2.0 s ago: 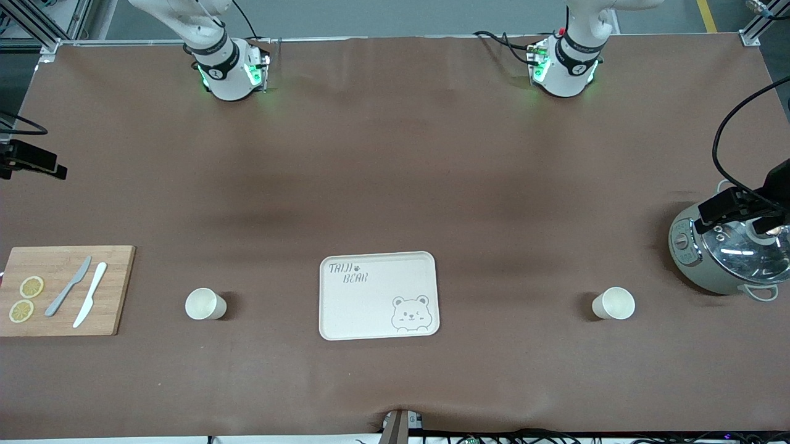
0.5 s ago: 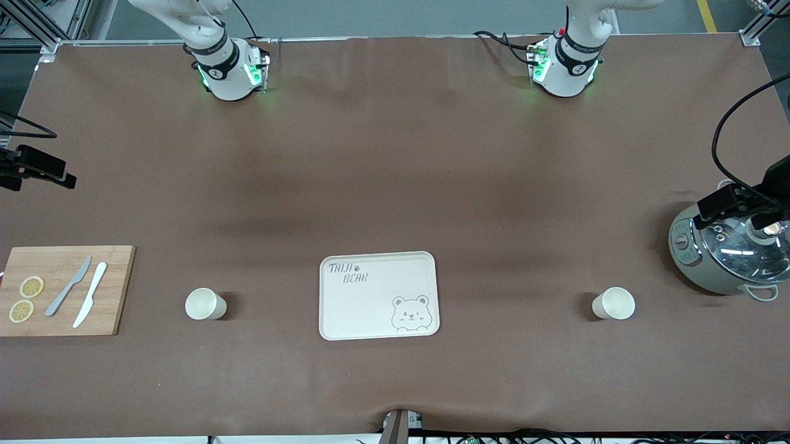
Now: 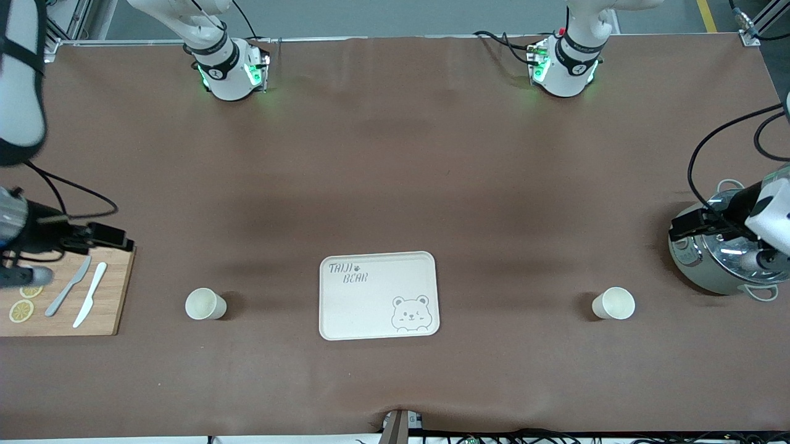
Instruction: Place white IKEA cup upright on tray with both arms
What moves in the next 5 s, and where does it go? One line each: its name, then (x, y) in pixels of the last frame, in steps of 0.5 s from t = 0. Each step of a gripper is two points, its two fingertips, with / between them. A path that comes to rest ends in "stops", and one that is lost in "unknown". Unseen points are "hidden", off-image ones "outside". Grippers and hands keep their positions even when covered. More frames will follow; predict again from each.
white cup: (205, 303) (205, 303) (205, 303) (205, 303) (205, 303) (205, 303) (204, 301) (204, 301) (208, 299) (216, 296) (260, 292)
white cup: (614, 303) (614, 303) (614, 303) (614, 303) (614, 303) (614, 303) (614, 305) (617, 311) (606, 318) (584, 324) (541, 316)
robot's left gripper: (673, 236)/(721, 236) (666, 261)/(711, 259) (646, 280)/(688, 278) (638, 296)/(677, 294) (623, 299)/(660, 298) (617, 307)/(653, 305) (624, 308)/(636, 307) (629, 310)/(630, 310) (628, 319)/(629, 319) (597, 321)/(598, 321) (551, 316)/(553, 315)
robot's right gripper: (88, 248)/(129, 244) (123, 283)/(162, 281) (142, 300)/(177, 300) (159, 305)/(192, 304) (168, 305)/(200, 304) (174, 304)/(206, 303) (190, 304)/(200, 303) (195, 304)/(196, 304) (196, 303)/(197, 303) (206, 296)/(208, 296) (252, 289)/(253, 289)

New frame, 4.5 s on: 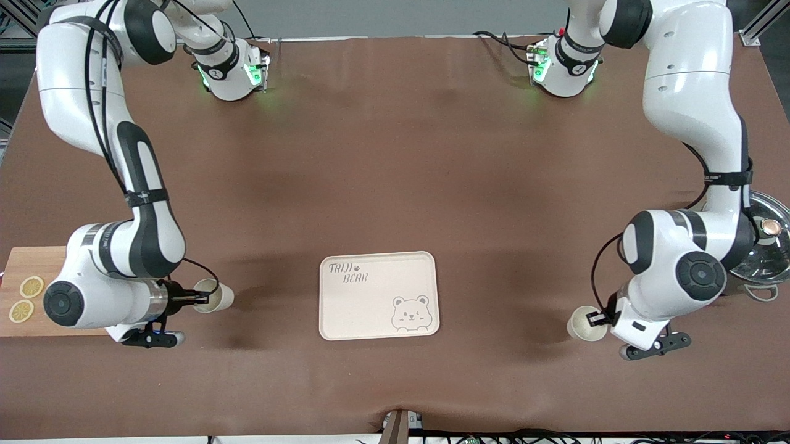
white cup: (214, 296) (258, 292) (302, 288) (330, 287) (335, 288) (340, 290) stops
white cup: (586, 324) (543, 317) (499, 309) (464, 301) (437, 291) (414, 284) stops
robot's left gripper: (598, 322)/(600, 321) (553, 316)/(555, 315) (510, 307)/(511, 307) (465, 291)/(466, 291) (438, 282)/(439, 281) (423, 278)/(424, 278) (420, 280)/(427, 276) (416, 285)/(432, 276) (423, 298)/(450, 283) (462, 313)/(492, 292) (517, 304)/(552, 287)
robot's right gripper: (205, 296)/(206, 296) (249, 289)/(251, 290) (294, 283)/(295, 284) (335, 282)/(336, 283) (338, 285)/(339, 286) (335, 287)/(336, 288) (335, 287)/(336, 288) (325, 283)/(344, 293) (318, 282)/(345, 298) (316, 276)/(344, 291) (288, 241)/(322, 258)

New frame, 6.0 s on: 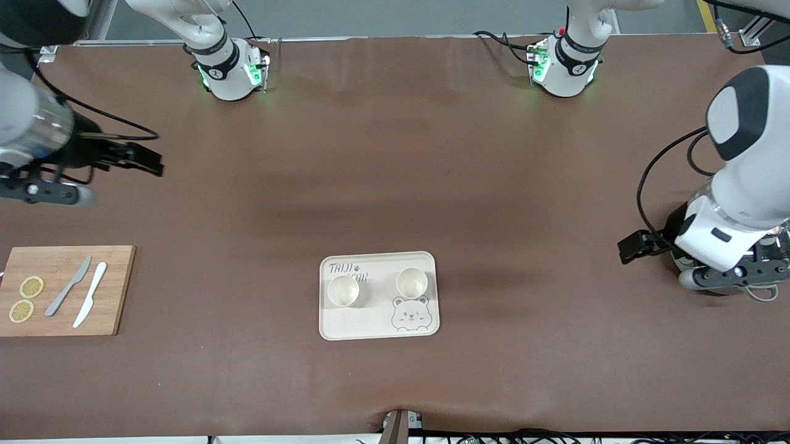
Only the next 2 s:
robot's left gripper: (624, 260)/(671, 255) (655, 242)/(706, 241) (671, 237)/(724, 235) (679, 232)/(732, 230) (679, 232)/(733, 230)
robot's right gripper: (111, 166)/(159, 171) (19, 178)/(69, 177) (23, 181)/(73, 180) stops

